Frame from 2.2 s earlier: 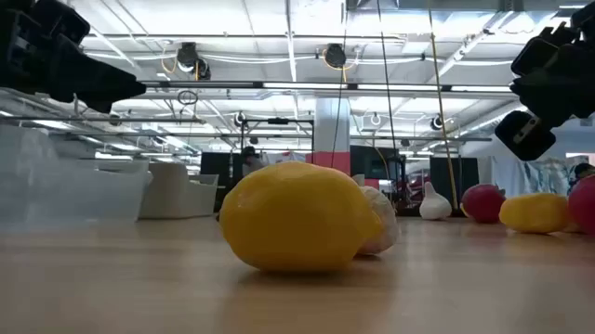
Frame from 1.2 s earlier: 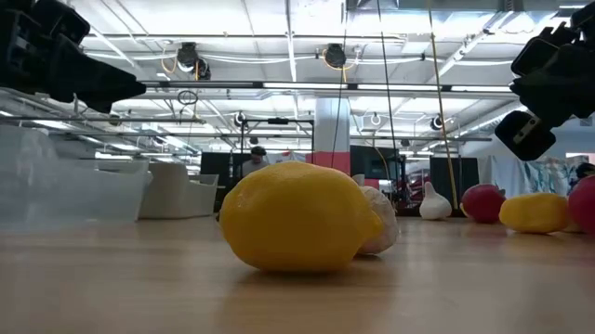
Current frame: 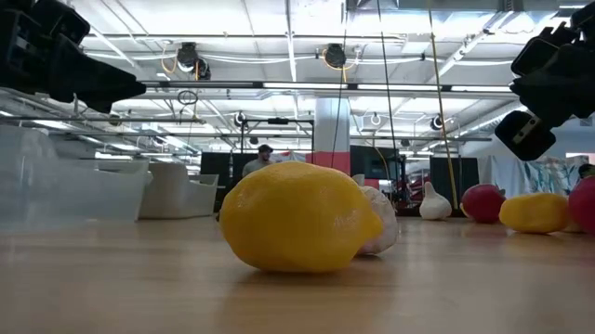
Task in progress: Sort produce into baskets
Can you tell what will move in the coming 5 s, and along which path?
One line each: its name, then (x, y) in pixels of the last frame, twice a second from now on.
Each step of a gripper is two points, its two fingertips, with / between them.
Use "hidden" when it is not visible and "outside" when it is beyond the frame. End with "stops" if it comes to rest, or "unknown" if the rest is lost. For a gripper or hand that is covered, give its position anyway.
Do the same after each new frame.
robot's left gripper: (144, 89)/(134, 81) (144, 89)/(134, 81) (144, 89)/(134, 81) (144, 89)/(134, 81) (144, 89)/(134, 81) (144, 89)/(134, 81) (144, 89)/(134, 81) (144, 89)/(134, 81) (140, 91)/(132, 72) (155, 77)/(153, 59) (171, 51)/(164, 29)
robot's right gripper: (515, 88)/(515, 89) (515, 88)/(515, 89) (515, 88)/(515, 89) (515, 88)/(515, 89) (515, 88)/(515, 89) (515, 88)/(515, 89) (515, 88)/(515, 89) (513, 89)/(513, 89) (464, 75)/(464, 75) (455, 40)/(455, 40) outside

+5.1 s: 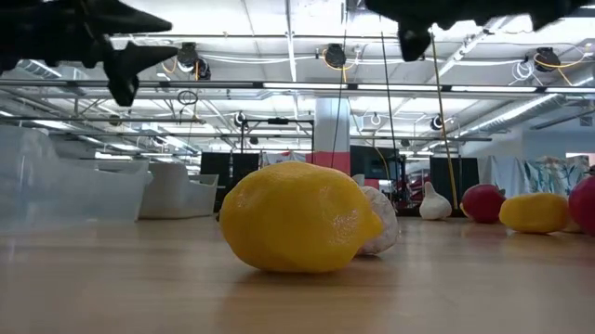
robot's left gripper: (179, 48)/(172, 26) (246, 40)/(242, 19) (309, 67)/(306, 54) (298, 99)/(297, 97) (230, 103)/(225, 108) (196, 81)/(190, 78) (196, 91)/(190, 91) (178, 72)/(175, 76) (148, 70)/(153, 69) (137, 52)/(152, 56) (159, 47)/(163, 48)
robot's right gripper: (361, 1)/(361, 2) (352, 31)/(352, 31) (348, 30)/(347, 31) (334, 65)/(334, 68) (318, 66)/(319, 80) (287, 122)/(298, 133) (299, 182)/(315, 186) (314, 198)/(331, 199) (321, 202)/(336, 203) (323, 203)/(344, 208) (274, 124)/(296, 135)

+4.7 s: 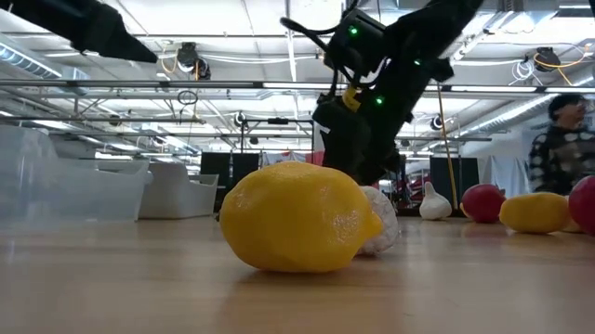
red pomegranate: hidden (297, 122) (322, 144) hidden hidden hidden hidden hidden hidden hidden hidden
red pomegranate: (591, 204) (591, 204) (591, 204) (591, 204) (591, 204) (591, 204) (591, 204) (591, 204) (544, 180) (466, 139) (388, 98)
robot's left gripper: (148, 54)/(157, 57) (161, 47)/(163, 48) (165, 70)/(173, 73) (173, 61)/(180, 61) (160, 60)/(169, 61) stops
robot's right gripper: (315, 193)/(338, 200) (280, 118)/(302, 124) (304, 142)/(329, 146) (307, 145)/(335, 152) (370, 134)/(395, 141) (471, 107)/(499, 109) (590, 147)/(593, 130) outside outside outside (444, 102)/(459, 132)

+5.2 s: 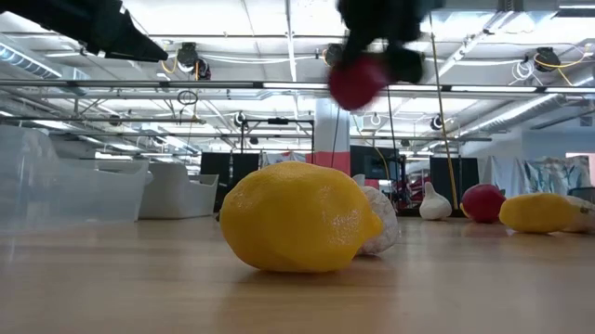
red pomegranate: (357, 82) (300, 109) hidden hidden hidden hidden hidden hidden hidden hidden hidden
red pomegranate: (483, 203) (483, 203) (483, 203) (483, 203) (483, 203) (483, 203) (484, 203) (485, 204) (483, 197) (429, 161) (332, 125)
robot's right gripper: (333, 74)/(350, 101) (273, 110)/(295, 121) (283, 133)/(307, 145) (316, 121)/(342, 132) (413, 144)/(438, 138) (447, 156)/(469, 148) (471, 193)/(491, 184) (482, 222)/(504, 211) (486, 219)/(507, 216) (413, 172)/(434, 182) (299, 114)/(316, 132)

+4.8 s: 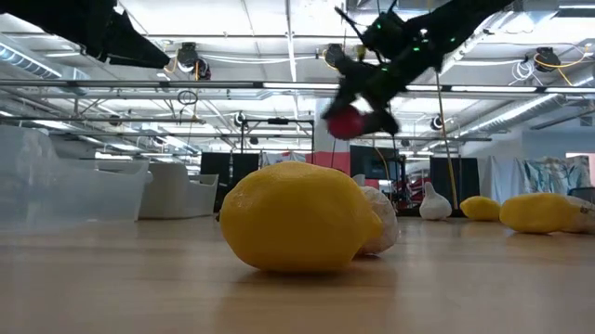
red pomegranate: (345, 122) (312, 129) hidden hidden hidden hidden hidden hidden hidden hidden hidden
robot's left gripper: (166, 65)/(170, 61) (166, 63)/(170, 60) (166, 63)/(170, 60) (166, 63)/(170, 60) (167, 62)/(171, 60) (173, 41)/(177, 38) (181, 20)/(179, 12) (183, 9)/(179, 1) stops
robot's right gripper: (320, 120)/(338, 139) (291, 124)/(310, 144) (290, 122)/(310, 142) (307, 102)/(333, 126) (411, 95)/(448, 111) (567, 22)/outside outside outside outside outside outside

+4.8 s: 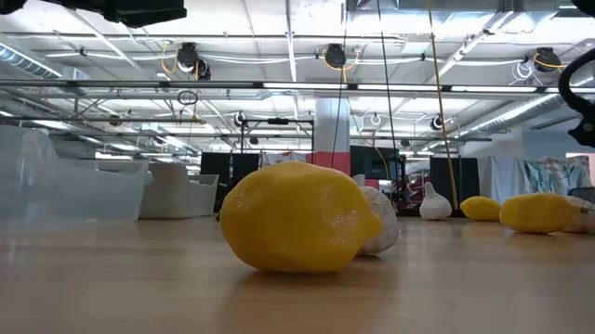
robot's left gripper: (186, 10)/(183, 2) (186, 9)/(183, 0) (187, 8)/outside (188, 10)/(185, 2) (194, 19)/(190, 13) (194, 18)/(190, 11) (194, 13)/(187, 2) (237, 48)/(232, 26) (277, 150)/(292, 141) (289, 178)/(308, 176) (285, 203)/(306, 206)
robot's right gripper: outside outside (370, 151)/(392, 160) (287, 140)/(310, 146) (283, 160)/(311, 167) (278, 140)/(305, 157) (302, 125)/(333, 141) (414, 112)/(439, 95) (419, 105)/(441, 89) (408, 109)/(431, 93) (404, 108)/(426, 95)

